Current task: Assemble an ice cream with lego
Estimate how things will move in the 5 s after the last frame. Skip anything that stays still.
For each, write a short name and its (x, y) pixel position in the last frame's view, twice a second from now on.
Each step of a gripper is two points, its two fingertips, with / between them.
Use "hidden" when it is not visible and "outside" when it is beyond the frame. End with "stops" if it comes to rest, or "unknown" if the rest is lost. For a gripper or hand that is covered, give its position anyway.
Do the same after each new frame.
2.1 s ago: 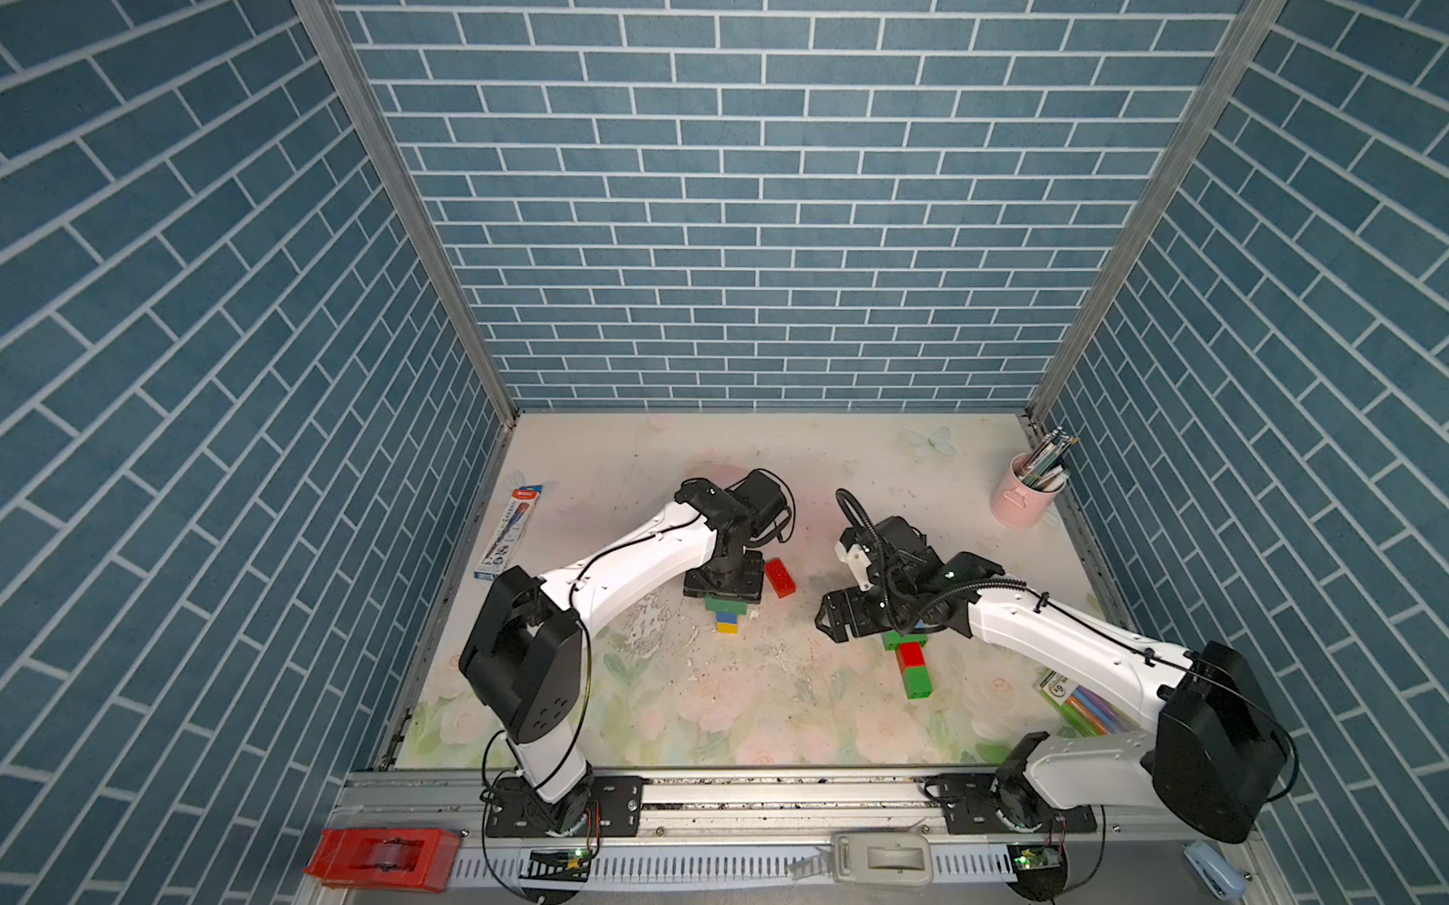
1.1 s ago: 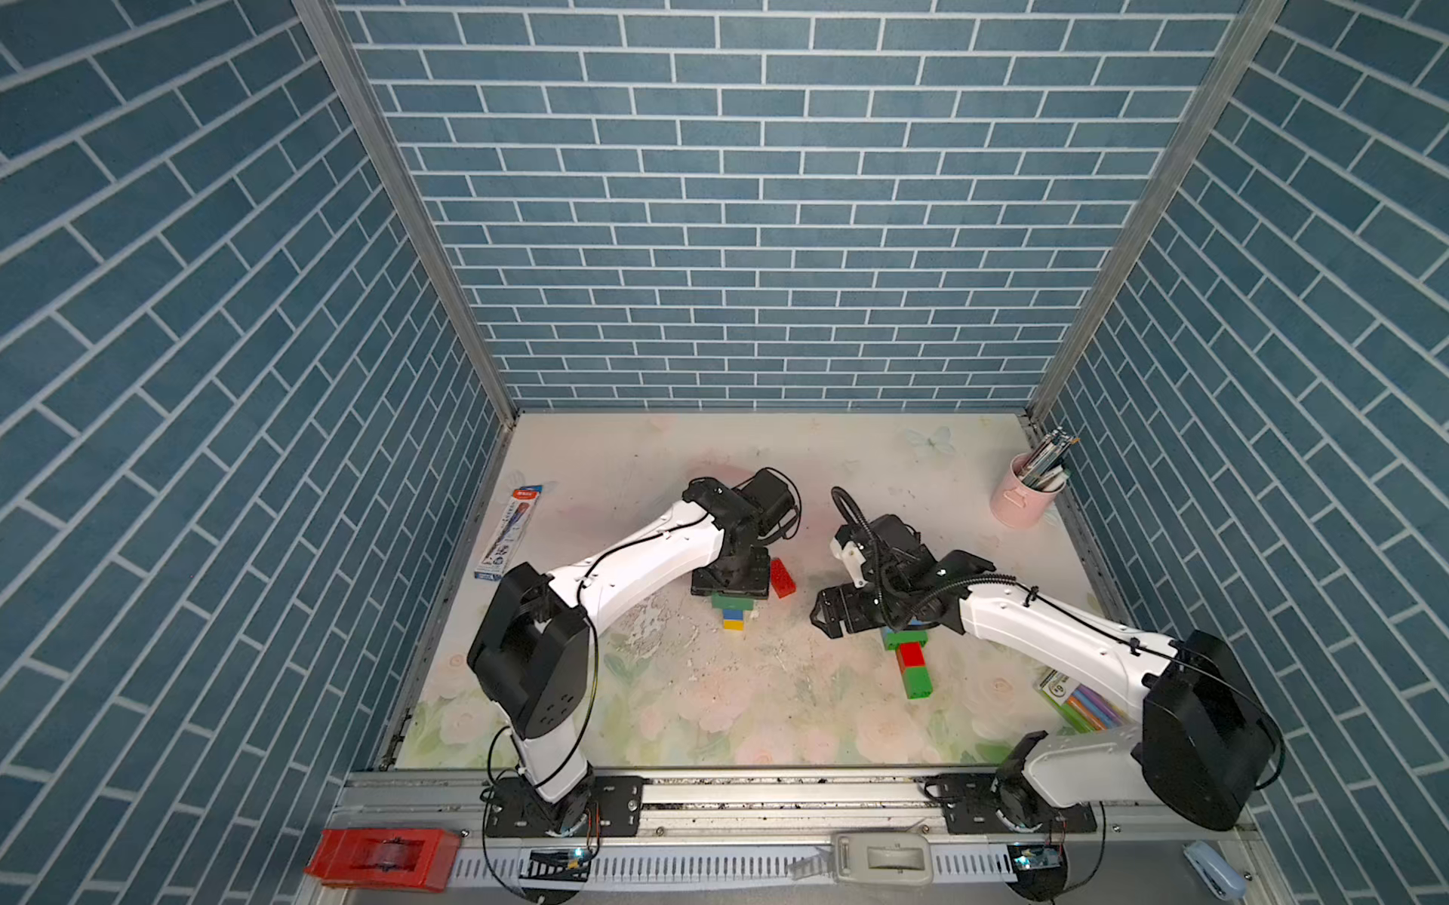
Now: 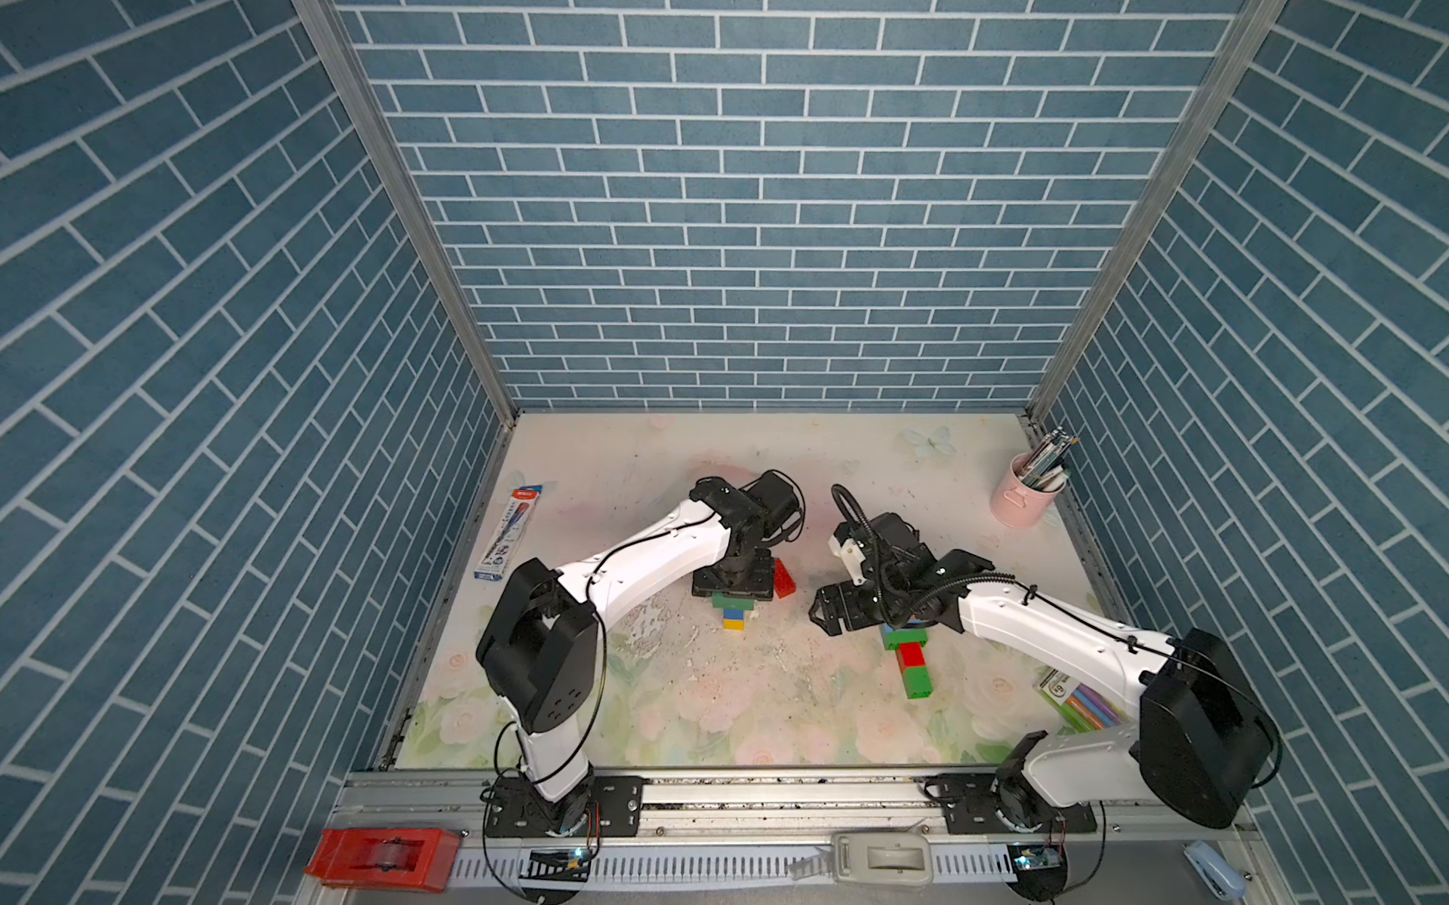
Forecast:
red lego brick: (779, 577) (779, 577) (780, 576) (781, 575) (784, 574) (788, 572) (789, 572) (790, 571) (790, 568) hidden (751, 549)
robot's left gripper: (713, 592)/(757, 595) (704, 583)/(765, 587) (660, 563)/(725, 559) (641, 577)/(703, 569) (638, 580)/(699, 570) (627, 584)/(686, 571) (626, 585)/(683, 572) (622, 586)/(679, 573) (622, 594)/(677, 579) (614, 594)/(669, 577) (606, 611)/(661, 591)
robot's right gripper: (811, 615)/(856, 604) (805, 614)/(848, 603) (783, 587)/(825, 571) (789, 591)/(829, 569) (802, 584)/(844, 564) (781, 561)/(822, 552) (770, 577)/(811, 568) (772, 577)/(807, 569) (780, 560)/(815, 554) (744, 520)/(786, 517) (730, 552)/(772, 551)

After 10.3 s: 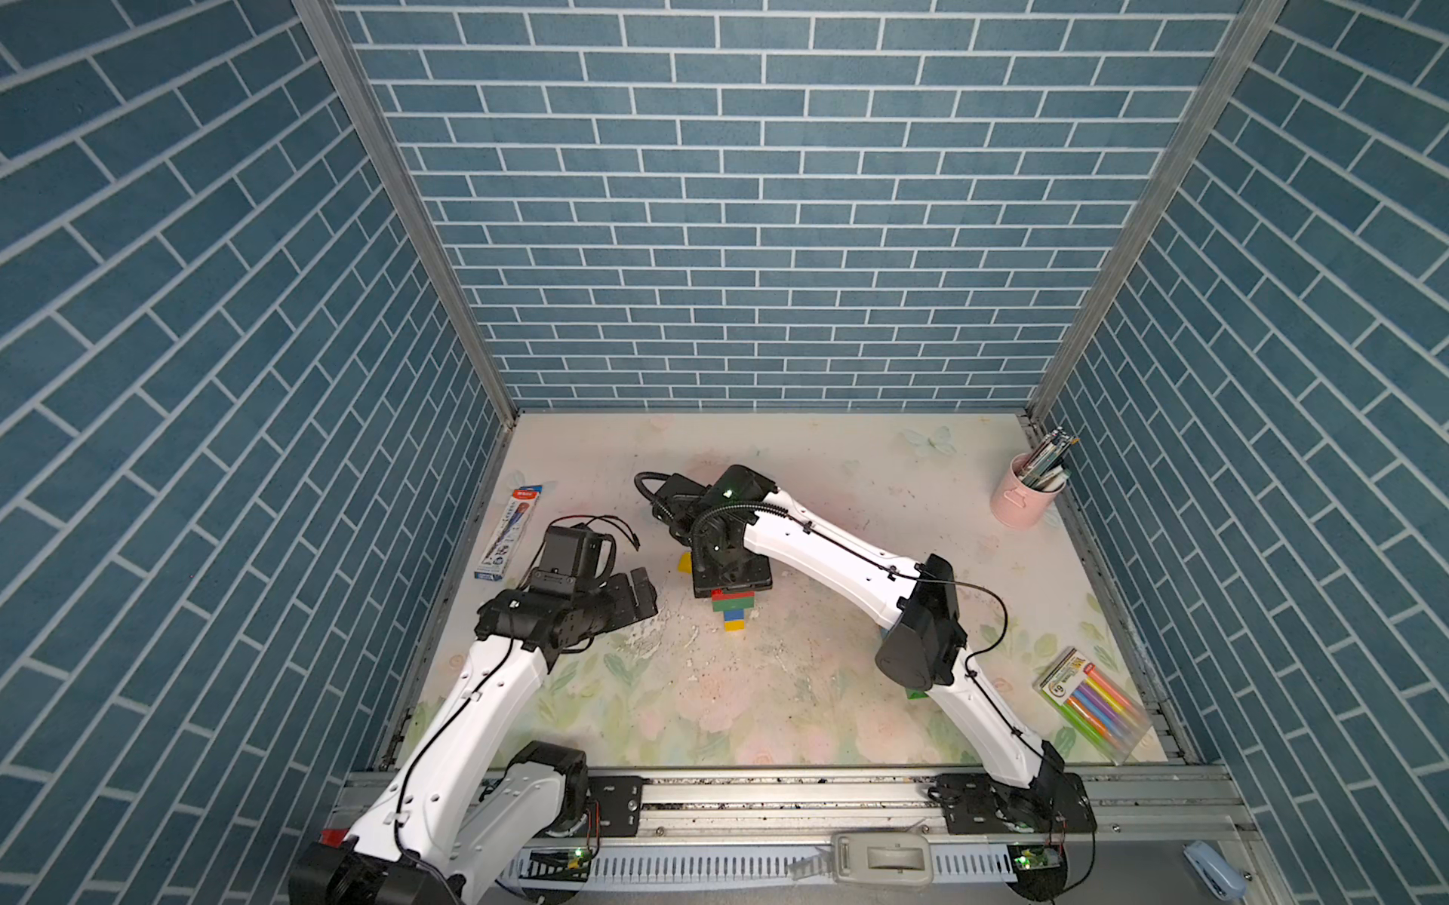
rounded yellow lego brick: (697, 561) (697, 561) (697, 561) (697, 561) (697, 561) (697, 561) (696, 563) (693, 572) (684, 581) stops
robot's left gripper: (598, 614)/(655, 593) (598, 615)/(654, 594) (597, 614)/(654, 593) (595, 614)/(652, 592) (594, 616)/(651, 594) (605, 597)/(660, 574) (655, 555)/(705, 536) (653, 575)/(704, 562) (656, 587)/(691, 573) (669, 581)/(692, 571) (671, 584)/(690, 577)
robot's right gripper: (712, 591)/(753, 586) (712, 588)/(752, 583) (712, 588)/(752, 583) (715, 596)/(768, 587) (709, 589)/(768, 578) (727, 555)/(791, 545) (786, 546)/(849, 540) stops

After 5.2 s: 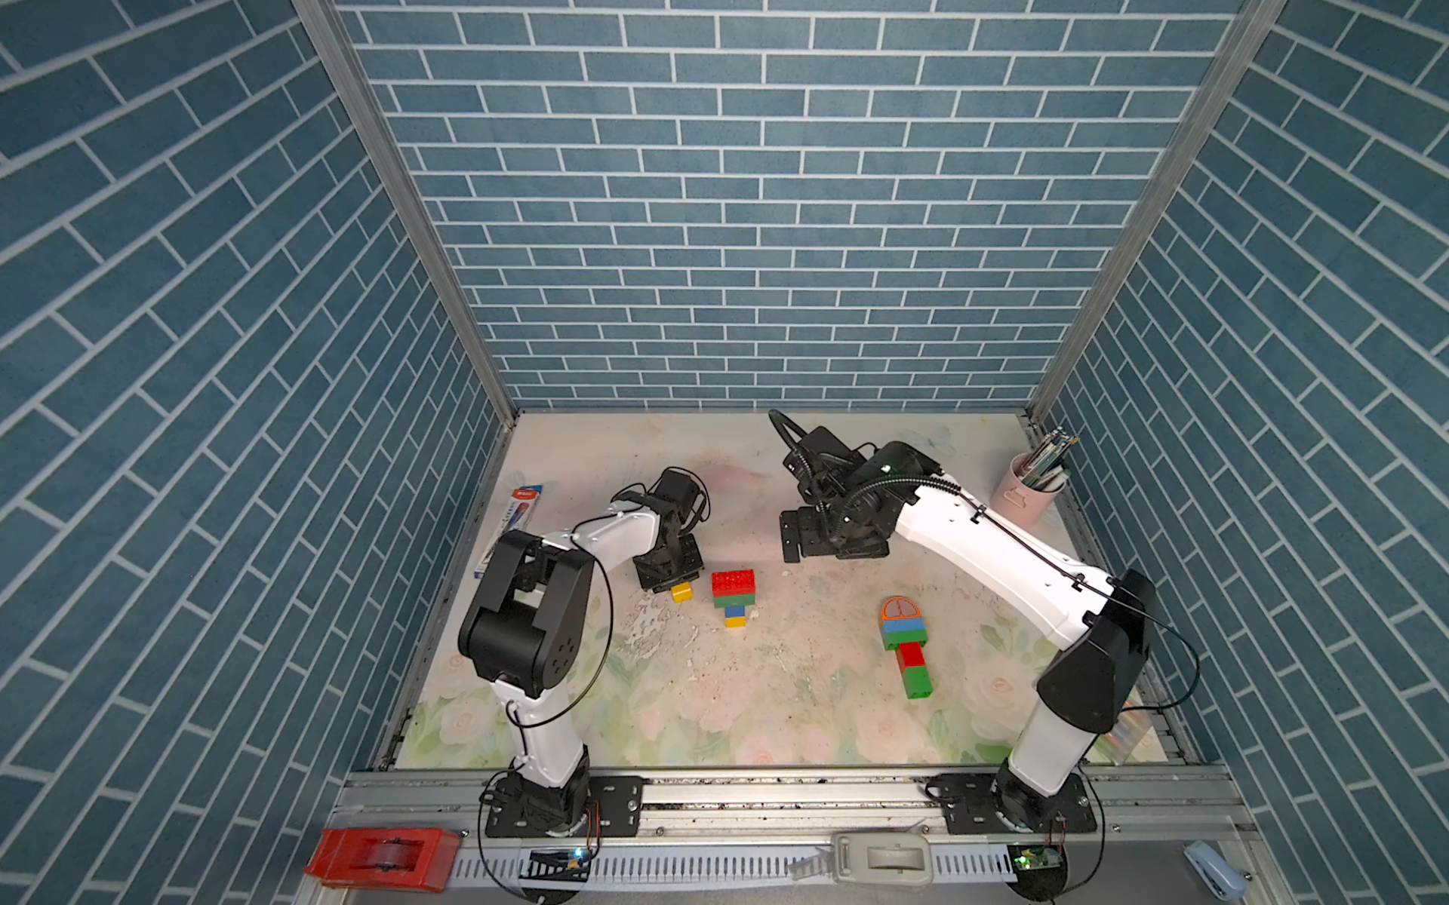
rounded yellow lego brick: (679, 586) (687, 576) (724, 564) (739, 561) (739, 565) (740, 569) stops
robot's left gripper: (671, 585)/(688, 579) (660, 532)/(681, 531) (705, 528)/(720, 541) (728, 556)/(737, 575) stops
robot's right gripper: (789, 549)/(850, 546) (796, 564)/(855, 560) (806, 578)/(862, 572) (818, 592)/(870, 589) (812, 589)/(862, 587) stops

